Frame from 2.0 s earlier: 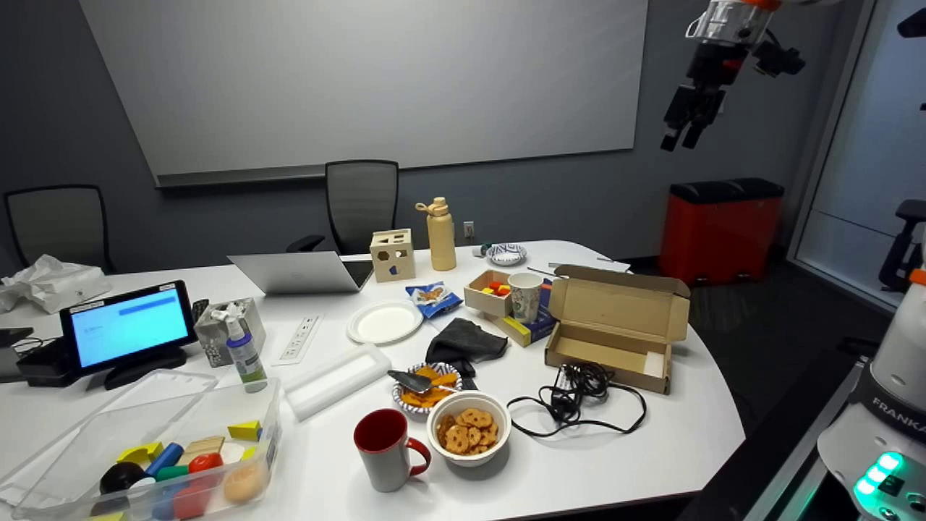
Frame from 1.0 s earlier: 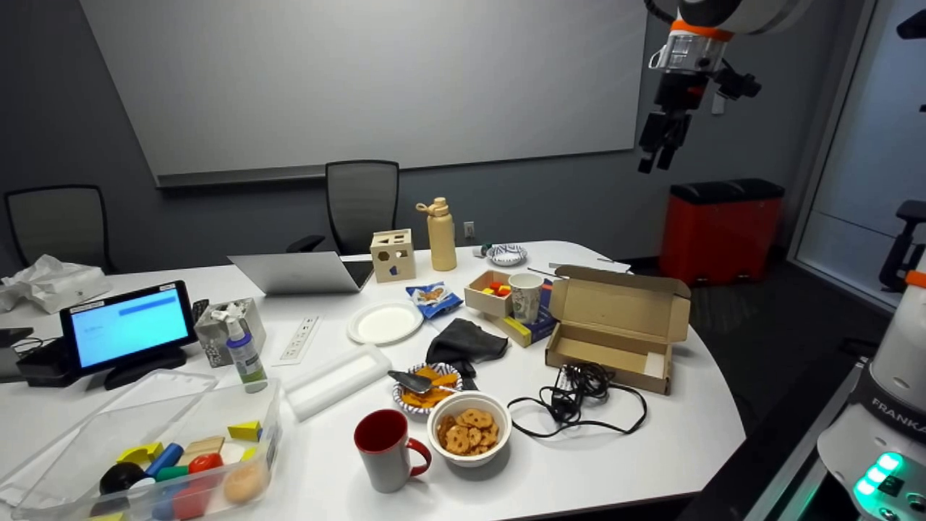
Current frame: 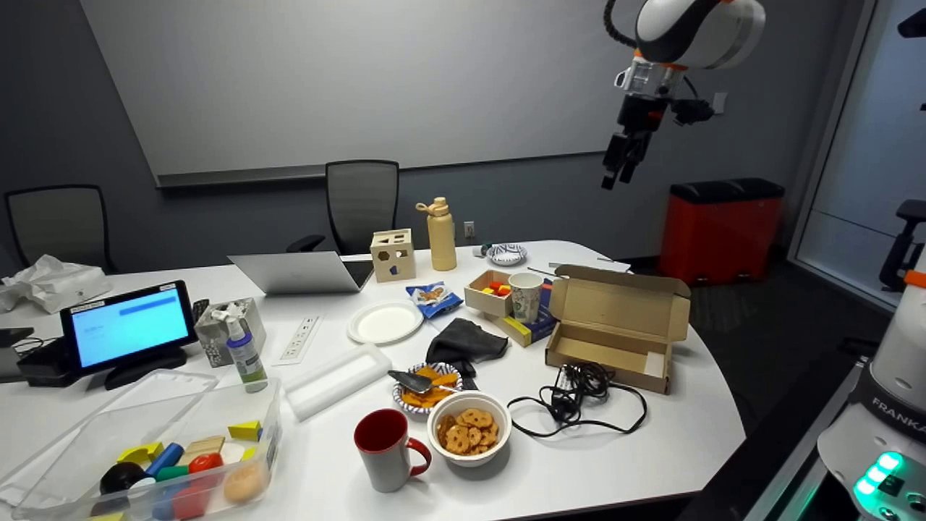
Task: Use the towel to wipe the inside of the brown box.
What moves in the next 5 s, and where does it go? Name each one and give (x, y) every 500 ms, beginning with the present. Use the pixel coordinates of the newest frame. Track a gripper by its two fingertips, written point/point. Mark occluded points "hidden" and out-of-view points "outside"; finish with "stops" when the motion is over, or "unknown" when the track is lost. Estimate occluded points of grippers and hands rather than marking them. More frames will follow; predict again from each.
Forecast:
black towel: (464, 344) (464, 344) (464, 344) (463, 345) (460, 345) (456, 341) (456, 334) (475, 316) (528, 299) (594, 309) (625, 323)
gripper: (622, 184)/(607, 191) (542, 240)/(530, 250) (493, 290)/(486, 305) (474, 320)/(470, 337) (464, 332)/(462, 343) (460, 333)/(460, 335) (454, 318)/(453, 320) (474, 285)/(473, 287) (523, 271)/(522, 273) (608, 277)/(605, 279) (630, 287)/(627, 288)

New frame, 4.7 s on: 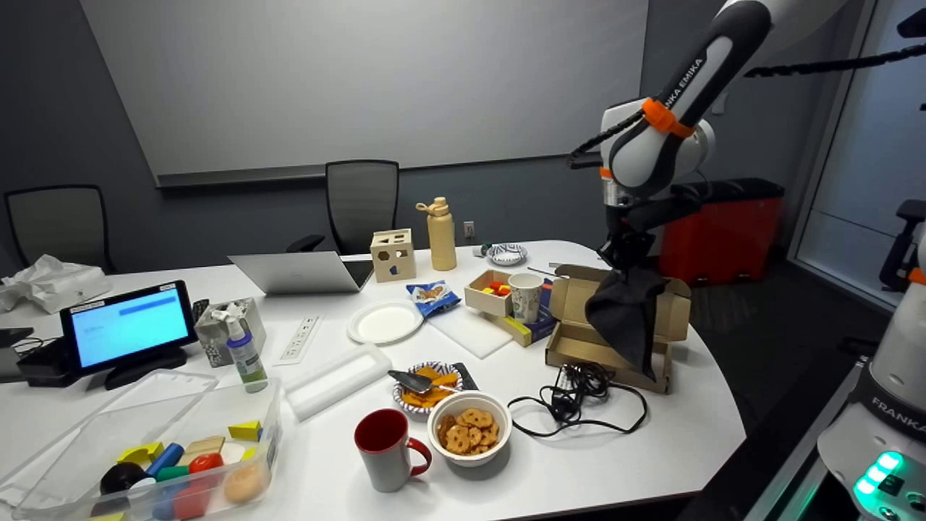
black towel: (625, 314) (626, 333) (627, 352) (618, 346) (582, 342) (587, 347) (605, 352) (635, 355) (643, 346) (606, 341) (584, 349)
brown cardboard box: (616, 329) (616, 329) (615, 327) (609, 324) (603, 321) (609, 324) (624, 327) (656, 336) (664, 333) (630, 325) (611, 330)
gripper: (627, 281)/(625, 282) (629, 307)/(626, 308) (637, 350)/(634, 351) (626, 340)/(623, 341) (580, 335)/(578, 335) (577, 347)/(574, 347) (610, 348)/(607, 348) (641, 352)/(638, 353) (651, 338)/(649, 340) (604, 332)/(602, 333) (582, 348)/(580, 349)

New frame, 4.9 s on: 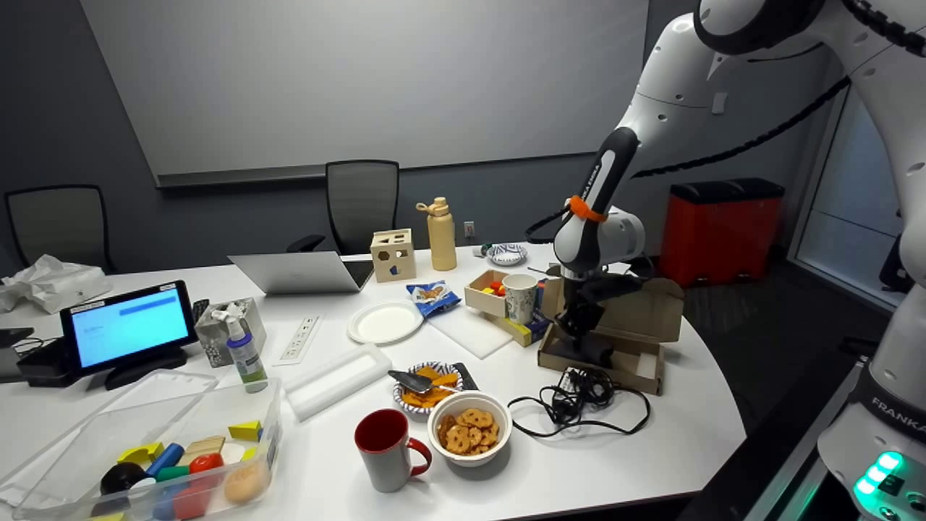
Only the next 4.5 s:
black towel: (580, 349) (610, 350) (637, 346) (655, 330) (673, 324) (629, 306) (574, 273) (526, 259) (487, 273) (451, 285)
brown cardboard box: (609, 330) (625, 335) (653, 344) (655, 346) (668, 359) stops
gripper: (581, 347)/(578, 348) (612, 349)/(609, 349) (629, 341)/(626, 342) (653, 326)/(649, 327) (677, 319)/(673, 321) (631, 290)/(628, 292) (577, 246)/(574, 248) (516, 225)/(514, 227) (462, 244)/(460, 246) (456, 262)/(454, 263)

